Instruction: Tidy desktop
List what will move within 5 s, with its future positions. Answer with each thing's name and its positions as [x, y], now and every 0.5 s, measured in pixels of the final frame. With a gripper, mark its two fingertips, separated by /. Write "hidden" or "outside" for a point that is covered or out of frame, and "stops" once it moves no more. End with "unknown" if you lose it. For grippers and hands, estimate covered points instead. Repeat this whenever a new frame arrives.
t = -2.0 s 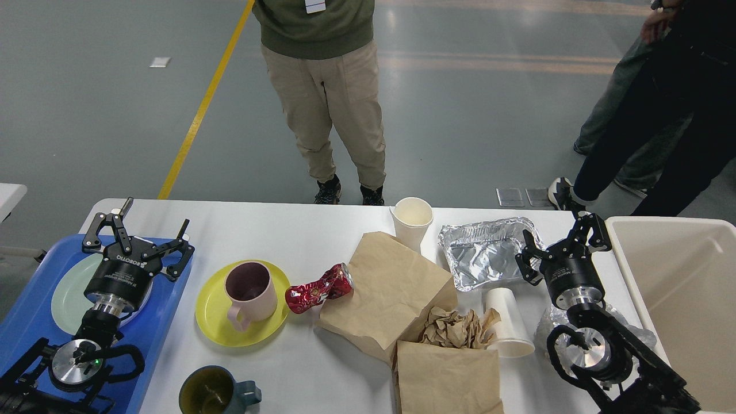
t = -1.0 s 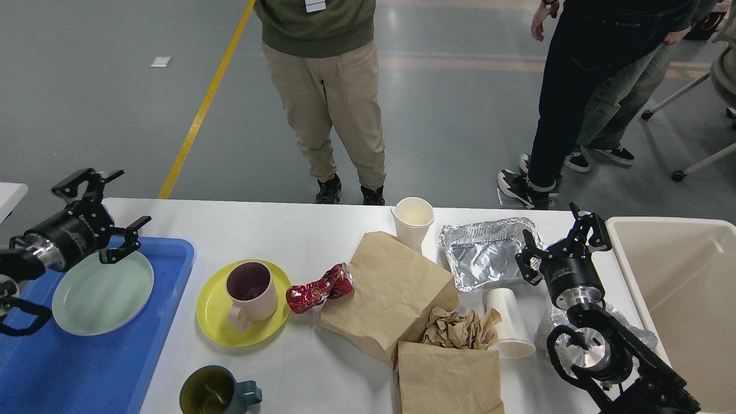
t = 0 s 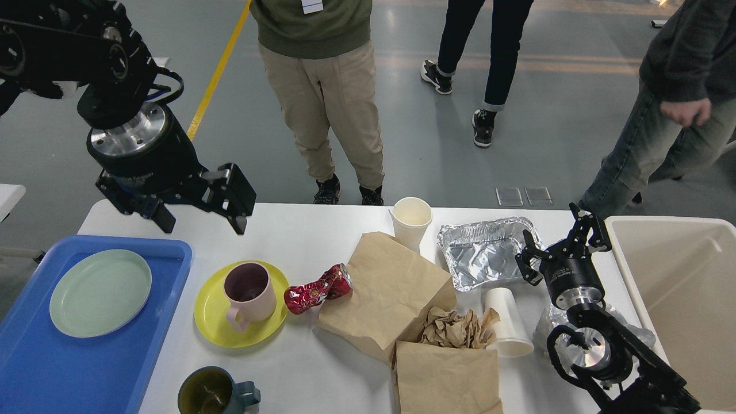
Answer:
dark teal mug: [215, 394] [215, 394] [215, 394] [215, 394] [215, 394] [213, 390] [210, 383] [207, 375] [203, 336] [168, 297] [72, 311]
robot's left gripper: [238, 210]/[176, 211] [233, 245]/[158, 246] [231, 271]/[165, 273] [226, 361]/[170, 365] [220, 383]/[171, 382] [198, 402]/[157, 403] [190, 406]/[190, 406] [185, 391]/[185, 391] [179, 326]/[179, 326] [140, 293]/[140, 293] [17, 318]/[17, 318]

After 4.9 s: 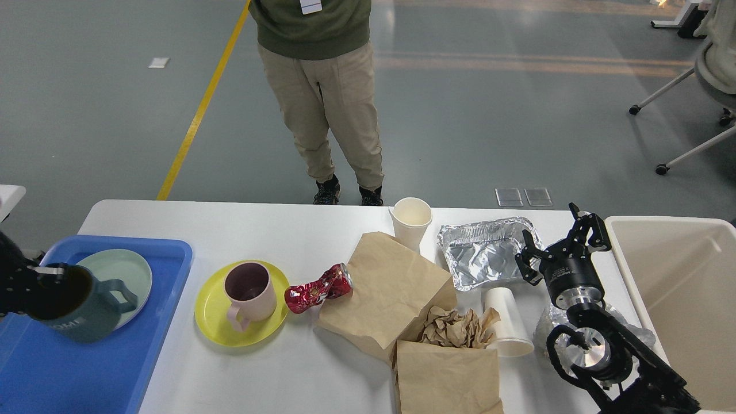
dark teal mug: [81, 304] [40, 335] [10, 364] [14, 366] [18, 367] stops
robot's left gripper: [50, 315]/[50, 315] outside outside outside [11, 359]/outside outside [109, 240]/[49, 257] [231, 247]/[168, 254] [245, 254]/[183, 260] [226, 265]/[175, 279] [229, 278]/[183, 292]

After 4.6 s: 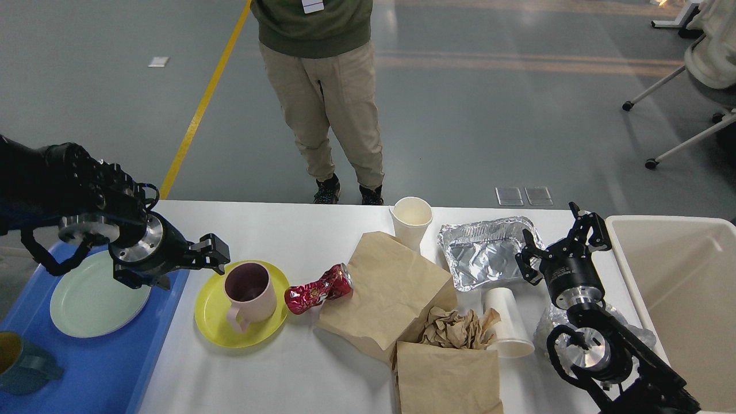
pink mug: [251, 293] [251, 293] [251, 293] [251, 293] [254, 293] [252, 292] [241, 287] [219, 260] [170, 271] [103, 324] [87, 352]
robot's left gripper: [220, 266]/[170, 280] [234, 280]/[189, 295] [252, 278]/[211, 292] [251, 278]/[218, 289] [246, 290]/[235, 294] [234, 298]/[234, 298] [223, 292]/[223, 292] [200, 261]/[200, 261] [148, 271]/[148, 271] [64, 336]/[64, 336] [59, 364]/[59, 364]

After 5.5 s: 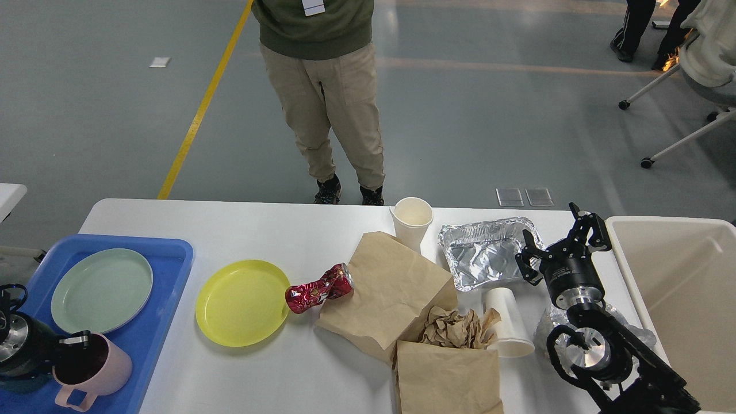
robot's left gripper: [87, 360]/[49, 373] [84, 354]/[36, 371] [76, 340]/[19, 357] [94, 275]/[27, 277] [202, 221]/[136, 222] [218, 244]/[155, 250] [218, 289]/[174, 314] [215, 311]/[179, 341] [212, 327]/[190, 349] [206, 331]/[193, 344] [208, 331]/[200, 340]

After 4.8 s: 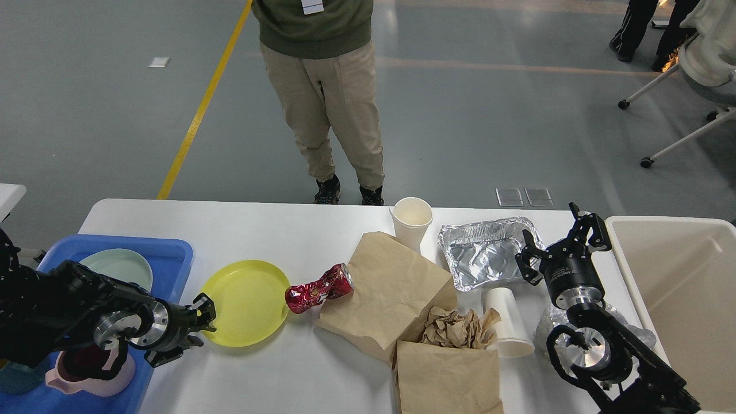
yellow plate: [245, 304] [242, 307] [239, 307] [228, 289] [213, 249] [197, 218] [125, 229] [91, 259] [89, 278] [94, 283] [84, 276]
robot's left gripper: [208, 330]/[198, 340] [206, 339]/[205, 340] [207, 342]/[207, 342] [188, 327]/[188, 327] [170, 277]/[170, 277] [163, 245]/[163, 245] [55, 257]/[55, 257] [35, 292]/[35, 292] [45, 314]/[45, 314] [62, 307]/[41, 330] [43, 310]/[38, 315]

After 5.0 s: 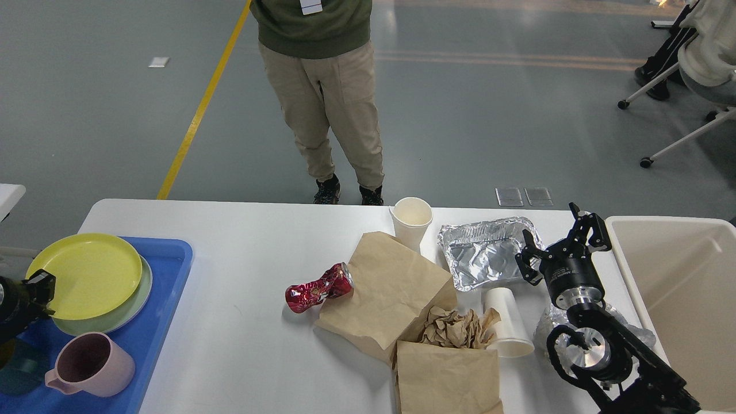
robot's left gripper: [45, 307]/[36, 318] [46, 287]/[10, 329] [48, 286]/[12, 328] [75, 228]/[51, 271] [112, 108]/[146, 149] [121, 146]/[174, 171] [138, 184]/[189, 203] [124, 187]/[177, 202] [149, 200]/[199, 216] stops

